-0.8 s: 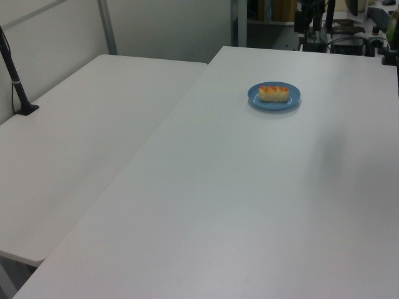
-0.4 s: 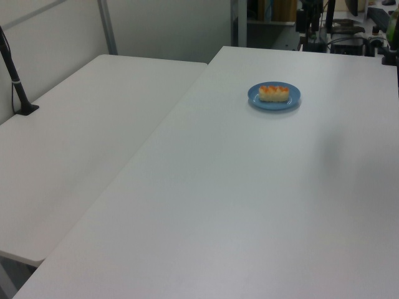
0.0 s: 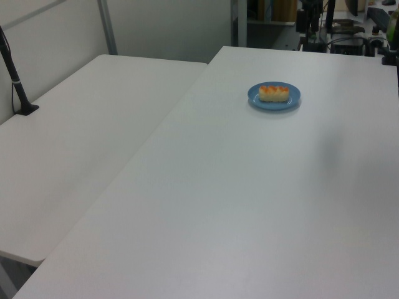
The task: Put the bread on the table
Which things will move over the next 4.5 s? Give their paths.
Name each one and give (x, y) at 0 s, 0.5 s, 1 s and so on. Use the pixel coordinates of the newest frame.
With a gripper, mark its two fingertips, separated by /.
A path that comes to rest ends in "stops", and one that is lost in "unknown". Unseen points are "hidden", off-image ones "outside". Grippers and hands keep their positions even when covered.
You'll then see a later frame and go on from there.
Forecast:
bread loaf: (274, 94) (274, 94) (274, 94) (272, 94) (269, 92) (254, 96) (233, 133) (225, 176) (224, 197) (224, 202)
gripper: (313, 31)/(303, 43) (299, 47)/(293, 59) (291, 73)/(284, 84) (282, 80)/(274, 93) (273, 89)/(267, 98) (261, 84)/(257, 91) (235, 129)/(228, 138) (227, 166)/(219, 178) (229, 189)/(218, 210) (243, 132)/(231, 150)

